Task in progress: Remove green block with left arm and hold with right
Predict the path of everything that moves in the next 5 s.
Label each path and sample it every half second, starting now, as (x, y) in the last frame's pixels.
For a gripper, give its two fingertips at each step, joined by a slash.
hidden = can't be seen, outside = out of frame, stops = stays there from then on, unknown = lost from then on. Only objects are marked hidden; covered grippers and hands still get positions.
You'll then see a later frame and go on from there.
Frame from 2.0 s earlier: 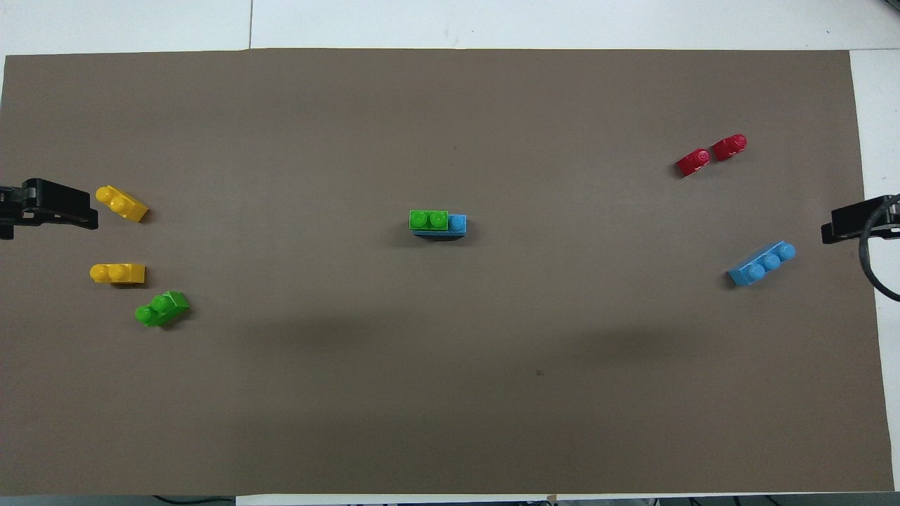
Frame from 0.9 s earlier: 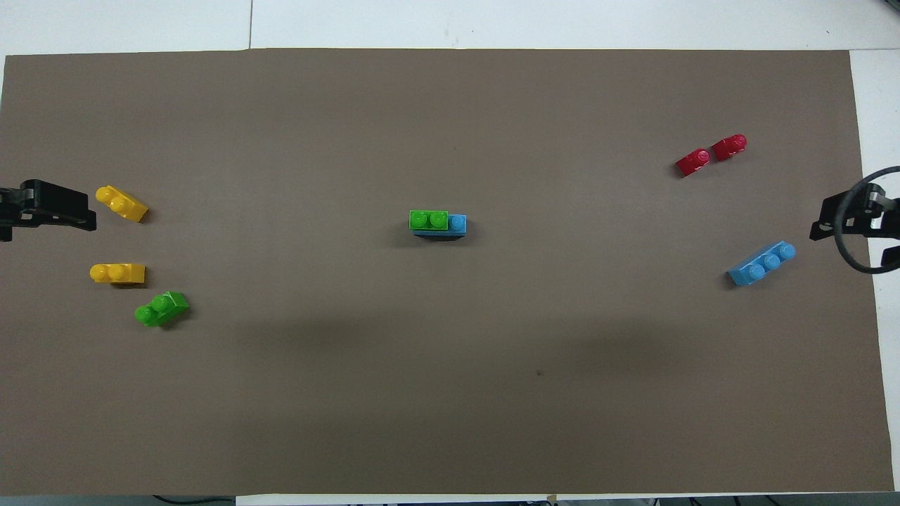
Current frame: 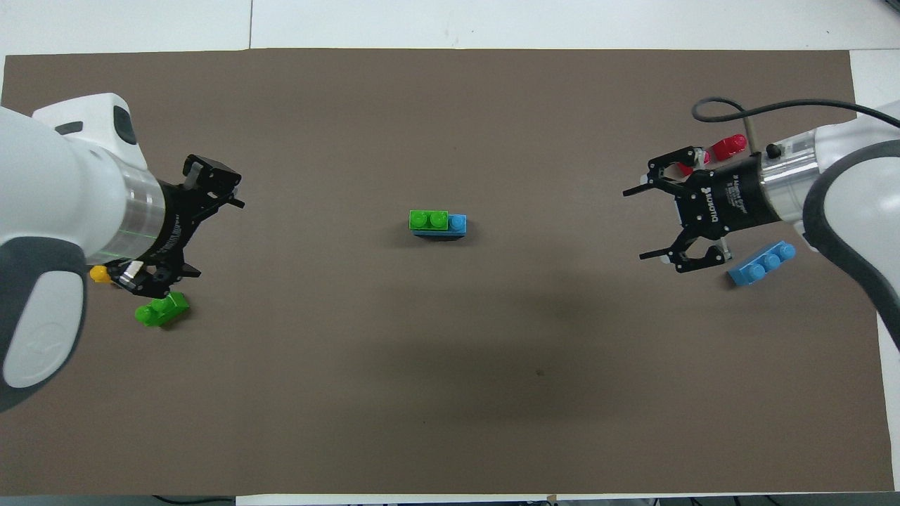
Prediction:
robot's left gripper: (231, 202)/(189, 265) (299, 200)/(288, 269) (366, 207)/(359, 267) (396, 201)/(394, 258) (404, 190)/(406, 244) (405, 182)/(409, 235) (412, 187)/(418, 239) (420, 198)/(426, 249) (420, 204)/(425, 254) (421, 208)/(424, 243) (420, 210)/(422, 229)
robot's right gripper: (642, 252)/(626, 196) (568, 242)/(562, 188) (536, 237)/(535, 188) (499, 243)/(498, 195) (479, 251)/(478, 205) (472, 248)/(472, 203) (460, 246)/(460, 201) (453, 239)/(453, 199) (447, 228)/(447, 211) stops

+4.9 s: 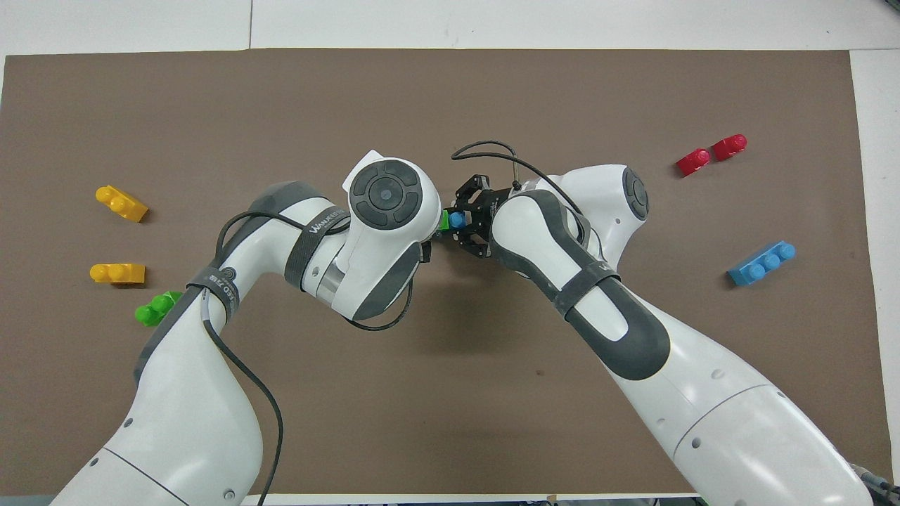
green block: (427, 219) (400, 206) (311, 200) (218, 211) (186, 223) (191, 221) (192, 218) stops
long blue block: (440, 224) (440, 222) (455, 210) (552, 185) (658, 203) (683, 215) (693, 220) stops
robot's left gripper: (420, 210)/(422, 229) (393, 197)/(395, 218) (302, 184)/(297, 205) (215, 195)/(201, 212) (185, 206)/(169, 220) (194, 205)/(179, 218) (188, 205)/(174, 218) (190, 199)/(172, 216) (189, 192)/(150, 224) (157, 172)/(113, 207) (143, 166)/(84, 196)
robot's right gripper: (447, 230)/(446, 212) (448, 228)/(447, 210) (463, 218)/(461, 200) (563, 192)/(558, 173) (665, 207)/(657, 190) (702, 218)/(693, 201) (700, 222)/(691, 206) (699, 221)/(689, 204) (716, 231)/(691, 191) (727, 227)/(701, 185) (759, 222)/(727, 179)

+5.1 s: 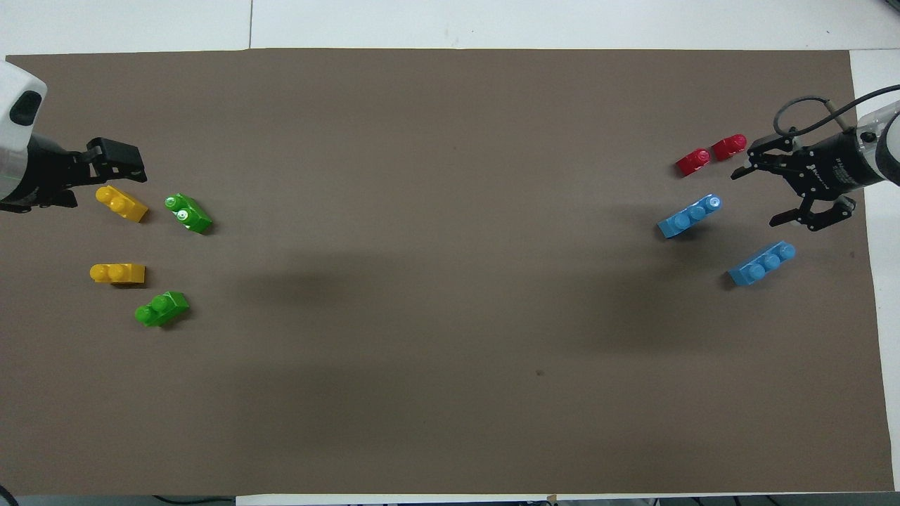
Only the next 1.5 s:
robot's left gripper: (136, 172)/(71, 196) (108, 204)/(31, 216) (114, 224)/(36, 233) (111, 227)/(34, 233)
robot's right gripper: (771, 219)/(735, 176) (804, 205)/(753, 173) (822, 205)/(752, 191) (846, 223)/(772, 217)

